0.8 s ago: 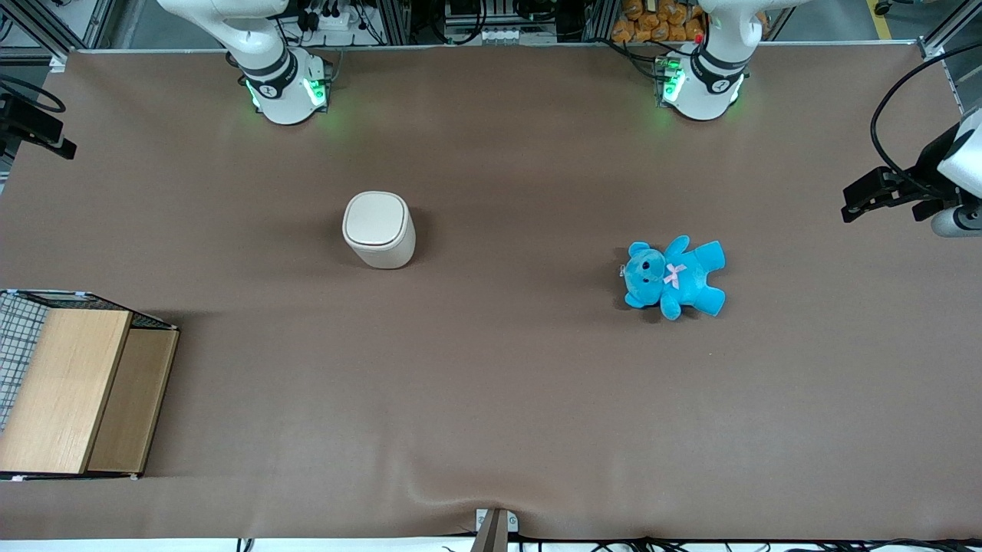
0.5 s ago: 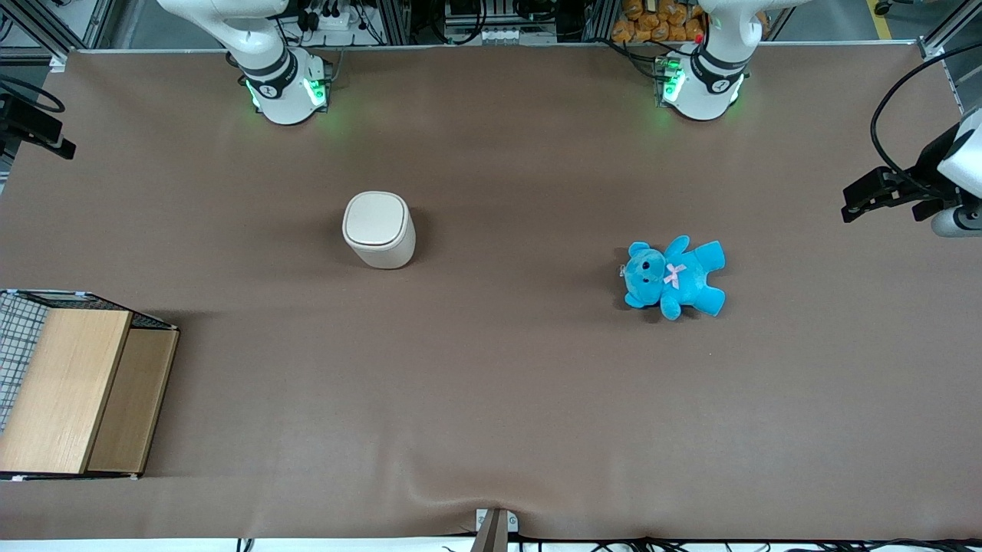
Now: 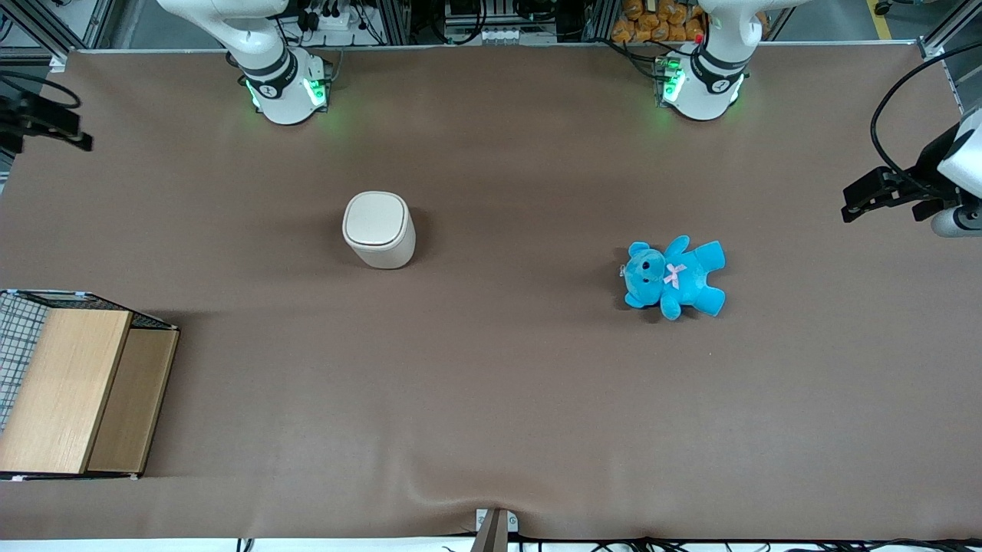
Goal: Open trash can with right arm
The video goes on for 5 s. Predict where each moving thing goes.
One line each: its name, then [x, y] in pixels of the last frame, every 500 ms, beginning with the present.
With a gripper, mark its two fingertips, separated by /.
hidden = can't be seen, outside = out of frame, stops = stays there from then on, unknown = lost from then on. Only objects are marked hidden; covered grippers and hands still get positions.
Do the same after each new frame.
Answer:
gripper: [31, 148]/[95, 146] [167, 161]/[224, 155] [265, 171]/[316, 168] [306, 193]/[352, 190] [340, 206]/[361, 205] [352, 207]/[352, 207] [353, 212]/[353, 212] [354, 214]/[354, 214] [354, 214]/[354, 214] [353, 214]/[354, 214] [329, 213]/[329, 213]

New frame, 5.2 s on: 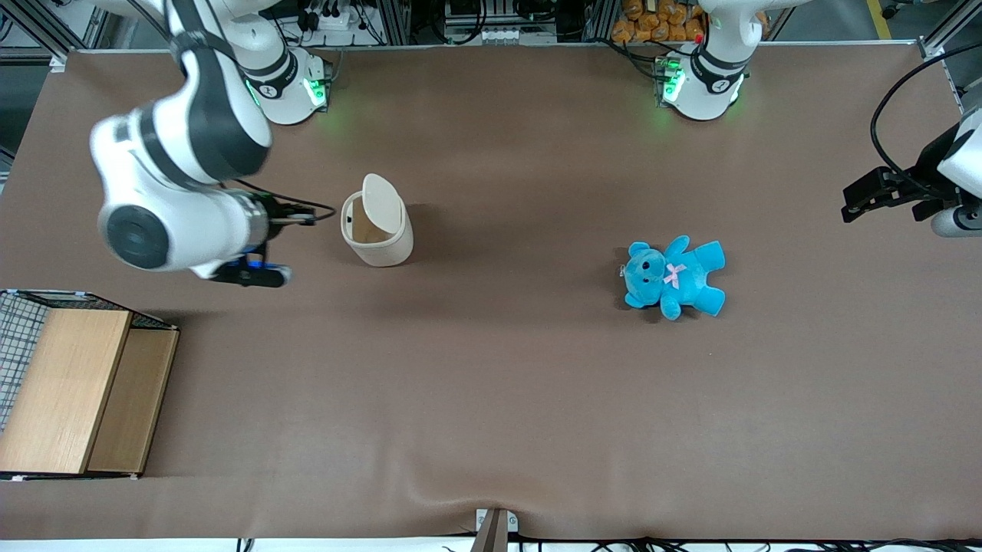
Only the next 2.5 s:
gripper: [301, 209]/[302, 209] [212, 233]/[212, 233] [119, 224]/[119, 224] [45, 176]/[62, 174] [14, 143]/[77, 146] outside/[65, 130]

